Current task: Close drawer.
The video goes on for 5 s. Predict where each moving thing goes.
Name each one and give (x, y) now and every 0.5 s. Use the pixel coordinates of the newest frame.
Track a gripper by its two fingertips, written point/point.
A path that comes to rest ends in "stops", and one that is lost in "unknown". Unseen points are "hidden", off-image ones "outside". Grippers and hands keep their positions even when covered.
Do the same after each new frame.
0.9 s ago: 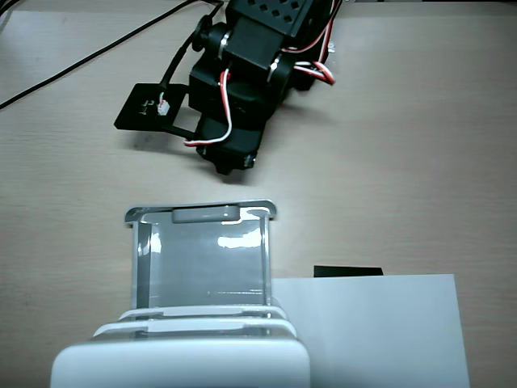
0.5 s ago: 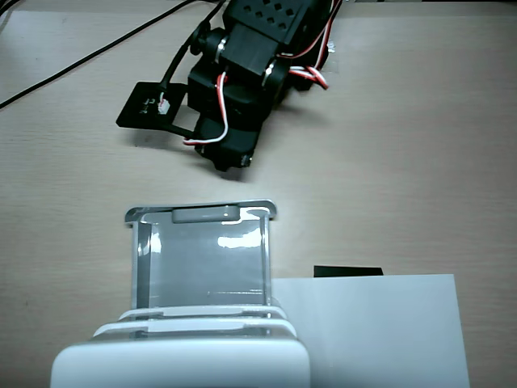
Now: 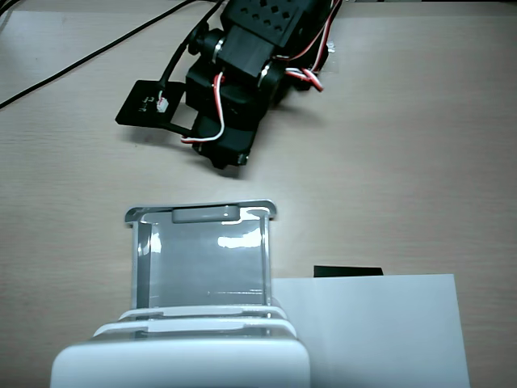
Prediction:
gray translucent plastic drawer: (201, 261) (201, 261) (202, 284) (204, 323) (206, 354) stops
gripper: (221, 165)/(221, 165) (228, 173)/(228, 173) (225, 189)/(225, 189) (211, 251)/(211, 251) (199, 298)/(199, 298) (195, 265)/(195, 265) (213, 186)/(213, 186) (222, 176)/(222, 176) (223, 178)/(223, 178) stops

